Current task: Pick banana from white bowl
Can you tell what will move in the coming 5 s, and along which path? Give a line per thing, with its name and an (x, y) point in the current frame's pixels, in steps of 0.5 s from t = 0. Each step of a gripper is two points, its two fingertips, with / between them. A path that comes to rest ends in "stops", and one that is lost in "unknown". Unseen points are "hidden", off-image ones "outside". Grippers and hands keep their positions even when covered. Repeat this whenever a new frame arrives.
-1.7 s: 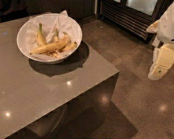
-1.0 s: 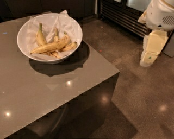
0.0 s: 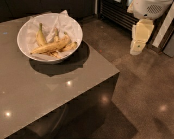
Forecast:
robot gripper: (135, 54)/(132, 52) (124, 48)/(121, 46) (112, 42)/(109, 40) (103, 40)/(101, 38) (94, 38)/(92, 37) (86, 37)/(83, 34) (77, 36)/(75, 34) (70, 36)/(68, 34) (67, 39)/(63, 35) (64, 41)/(59, 35) (61, 44)/(56, 36)

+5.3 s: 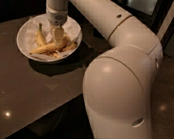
spotted yellow banana: (52, 46) (52, 46) (52, 46) (52, 46) (52, 45) (52, 44) (53, 42) (55, 39) (53, 37) (52, 35) (51, 34)
robot gripper: (58, 46)/(55, 37) (55, 49)/(53, 39) (53, 52)/(51, 41) (52, 53)/(51, 43) (51, 53)/(51, 44) (52, 51)/(52, 44) (54, 49)/(54, 41) (57, 47)/(57, 39) (55, 46)/(56, 38) (53, 45)/(55, 37) (52, 44)/(54, 36)

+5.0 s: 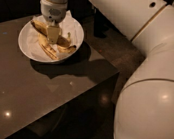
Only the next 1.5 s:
spotted yellow banana: (51, 34) (53, 35) (54, 38) (52, 37)
robot gripper: (52, 44)/(54, 36) (53, 45)/(55, 37) (54, 48)/(55, 39) (52, 48)/(54, 39)

